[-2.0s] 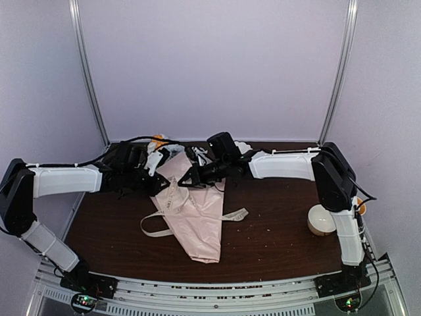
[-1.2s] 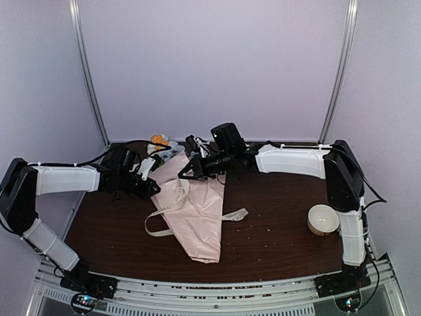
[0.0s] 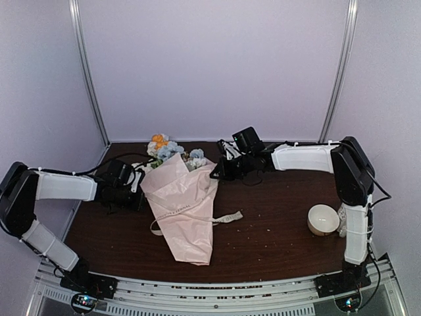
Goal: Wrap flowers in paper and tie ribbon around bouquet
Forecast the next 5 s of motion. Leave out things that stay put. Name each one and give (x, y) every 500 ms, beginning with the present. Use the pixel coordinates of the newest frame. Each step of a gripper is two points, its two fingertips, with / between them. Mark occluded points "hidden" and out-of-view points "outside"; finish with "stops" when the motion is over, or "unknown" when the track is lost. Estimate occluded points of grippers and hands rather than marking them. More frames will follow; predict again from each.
robot's left gripper: (139, 202)/(146, 203) (162, 183)/(172, 193) (190, 204)/(194, 221) (188, 204)/(188, 204) (187, 186)/(187, 186) (185, 188)/(185, 188) (184, 188)/(184, 188) (184, 189)/(184, 189) (184, 190)/(184, 190) stops
robot's right gripper: (211, 176)/(211, 176) (210, 179)/(210, 179) (209, 182)/(209, 182) (205, 187)/(205, 187) (199, 207)/(199, 206) (212, 237)/(214, 235) (218, 236)/(221, 232) (217, 224)/(222, 221) (220, 221)/(222, 220) (215, 210)/(220, 208) (207, 204)/(213, 202)

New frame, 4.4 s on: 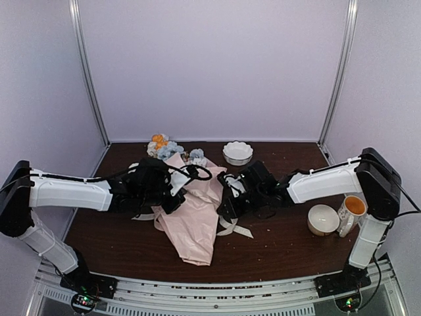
robot's left gripper: (185, 192)/(185, 192) (185, 192)/(185, 192) (185, 194)/(185, 194) (183, 194)/(183, 194) (182, 193)/(182, 193) (182, 193)/(183, 194) (152, 179)/(166, 187) (133, 215)/(144, 218) (144, 213)/(157, 219) (143, 205)/(154, 212) (144, 205)/(149, 208)
robot's right gripper: (217, 212)/(222, 210) (207, 204)/(213, 202) (203, 205)/(210, 203) (208, 203)/(215, 200) (203, 204)/(210, 201) (207, 204)/(207, 204) stops

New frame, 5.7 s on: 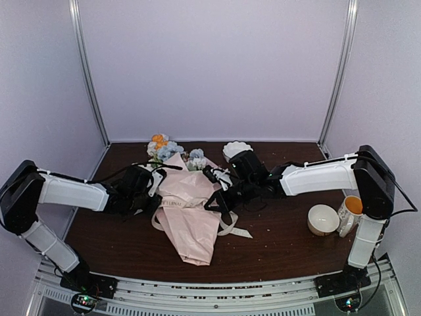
flower bouquet in pink paper: (185, 199) (185, 199) (184, 197) (187, 192) (189, 188) (188, 190) (186, 191) (187, 181) (188, 178) (190, 178) (187, 180)
cream printed ribbon: (197, 210) (197, 209) (191, 198) (188, 198) (185, 199) (185, 200) (185, 200) (197, 197) (204, 198) (206, 199) (196, 202)
robot's left gripper: (151, 193)/(161, 200) (150, 192)/(150, 192) (120, 197)/(120, 197) (105, 208)/(105, 208) (103, 208)/(103, 208) (106, 208)/(106, 208) (107, 205)/(107, 205) (91, 215)/(91, 215) (79, 216)/(79, 216) stops
robot's right gripper: (206, 207)/(206, 207) (210, 203)/(210, 203) (231, 175)/(231, 175) (256, 169)/(256, 169) (230, 173)/(230, 173) (212, 177)/(212, 177) (217, 150)/(217, 150) (283, 181)/(284, 181) (295, 185)/(295, 185) (300, 185)/(300, 185) (282, 177)/(282, 177)

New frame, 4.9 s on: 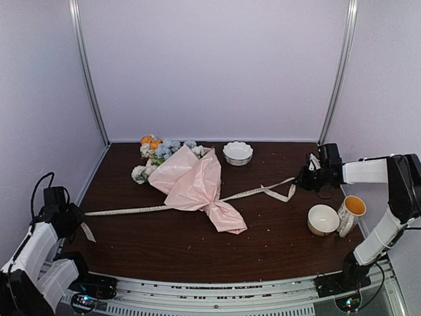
flower bouquet in pink paper: (187, 180) (186, 183) (182, 188) (178, 194) (178, 193) stops
cream printed ribbon: (200, 202) (168, 205) (176, 205) (184, 206) (187, 214) (189, 220) (188, 219) (186, 208) (184, 208) (190, 213) (197, 219)
robot's left gripper: (77, 218)/(77, 218) (97, 201)/(97, 201) (94, 186)/(94, 186) (95, 172)/(95, 172) (84, 184)/(84, 184) (76, 190)/(77, 190) (78, 185)/(78, 185) (97, 149)/(97, 149) (87, 149)/(88, 149) (68, 171)/(68, 171) (66, 194)/(66, 194)
robot's right gripper: (292, 182)/(293, 182) (225, 202)/(225, 201) (200, 243)/(200, 243) (237, 199)/(237, 199) (283, 239)/(283, 239) (288, 251)/(288, 251) (287, 242)/(288, 242) (249, 196)/(249, 196) (254, 196)/(254, 196) (291, 239)/(291, 239) (297, 236)/(297, 236)

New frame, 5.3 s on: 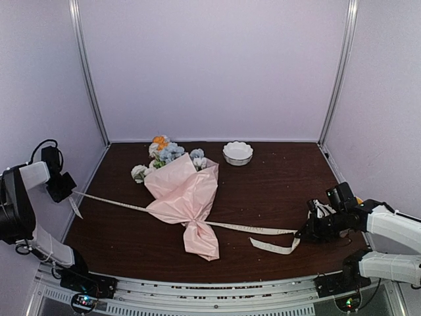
cream printed ribbon: (201, 223) (201, 220) (203, 216) (213, 219) (210, 224) (207, 229) (204, 234) (204, 233) (208, 233) stops
robot's left gripper: (68, 193)/(68, 193) (99, 189)/(99, 189) (148, 205)/(148, 205) (155, 219)/(171, 242) (142, 206)/(159, 229) (137, 218)/(155, 231) (150, 226)/(154, 228) (156, 216)/(156, 216) (189, 205)/(189, 205) stops
robot's right gripper: (296, 235)/(296, 235) (272, 211)/(272, 211) (246, 188)/(246, 188) (248, 189)/(259, 185) (242, 199)/(258, 187) (228, 220)/(241, 207) (227, 221)/(239, 209) (224, 217)/(235, 206) (203, 205)/(210, 195) (195, 213)/(200, 208) (191, 207)/(192, 207)

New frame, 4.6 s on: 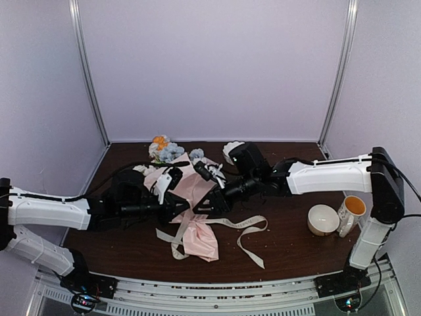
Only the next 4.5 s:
cream printed ribbon: (209, 232) (209, 232) (209, 232) (209, 232) (209, 232) (209, 232) (209, 232) (207, 229) (199, 224) (191, 219)
robot's left gripper: (191, 204)/(191, 204) (190, 205)/(190, 205) (185, 203)/(190, 208) (191, 211)/(199, 222) (194, 205)/(194, 206) (194, 205)/(194, 206) (194, 206)/(194, 206) (194, 206)/(194, 207) (191, 211)/(191, 211) (190, 211)/(190, 211)
robot's right gripper: (193, 212)/(198, 207) (192, 207)/(192, 207) (191, 207)/(191, 207) (189, 206)/(189, 205) (189, 203)/(189, 203) (222, 206)/(233, 200) (242, 256)/(257, 242) (247, 235)/(248, 235) (170, 150)/(170, 150) (152, 171)/(163, 169)

